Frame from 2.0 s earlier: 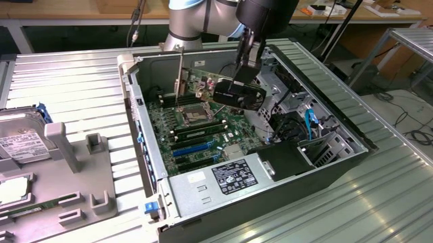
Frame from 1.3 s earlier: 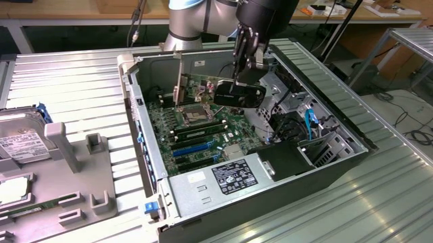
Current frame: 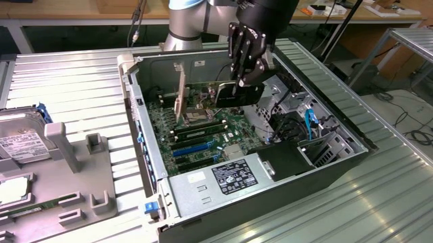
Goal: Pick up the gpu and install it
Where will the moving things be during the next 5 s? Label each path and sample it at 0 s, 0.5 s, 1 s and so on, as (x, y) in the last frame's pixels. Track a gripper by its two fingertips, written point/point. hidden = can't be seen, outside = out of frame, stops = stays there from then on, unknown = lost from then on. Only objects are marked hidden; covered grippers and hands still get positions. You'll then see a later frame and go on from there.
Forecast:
graphics card with black cooler: (221, 95) (221, 97) (221, 98) (219, 98) (217, 97) (215, 96) (214, 98) stops
gripper: (233, 86)/(236, 92) (233, 86)/(237, 92) (233, 87)/(237, 93) (231, 88)/(235, 94) (229, 86)/(232, 92) (227, 85)/(230, 91) (226, 87)/(229, 93) (224, 87)/(227, 93) stops

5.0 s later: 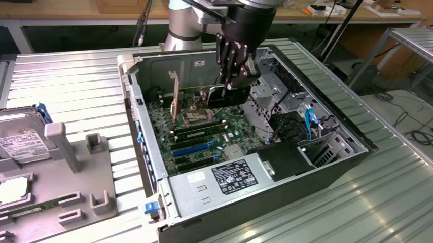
graphics card with black cooler: (211, 99) (211, 102) (210, 104) (210, 107) (209, 108) (208, 110) (206, 113) (204, 115) (203, 116) (202, 117) (201, 119)
gripper: (223, 88)/(226, 94) (222, 91)/(225, 96) (222, 92)/(225, 98) (221, 95)/(224, 101) (221, 97)/(223, 102) (220, 99)/(223, 105) (217, 102)/(219, 108) (214, 104)/(217, 110) (214, 105)/(217, 110) (213, 105)/(216, 111) (211, 107)/(214, 113)

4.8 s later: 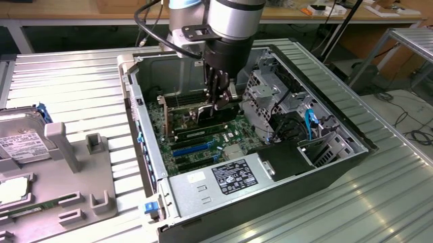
graphics card with black cooler: (202, 117) (201, 120) (200, 124) (199, 127) (199, 128) (198, 128) (197, 129) (197, 130) (195, 132) (193, 134) (191, 135)
gripper: (212, 107)/(215, 112) (211, 109)/(214, 115) (210, 113)/(213, 119) (210, 116)/(212, 122) (209, 117)/(212, 122) (209, 117)/(211, 123) (209, 118)/(211, 123) (208, 119)/(210, 125) (206, 121)/(208, 127) (203, 124)/(206, 130) (201, 125)/(203, 131)

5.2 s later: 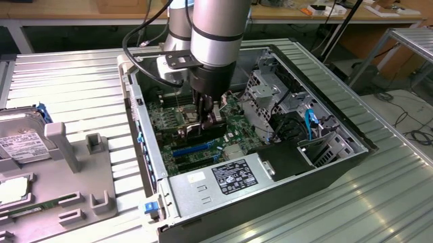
gripper: (200, 125)/(203, 131) (200, 126)/(203, 132) (200, 126)/(202, 132) (200, 127)/(202, 133) (200, 129)/(202, 135) (199, 131)/(202, 137) (199, 132)/(201, 138) stops

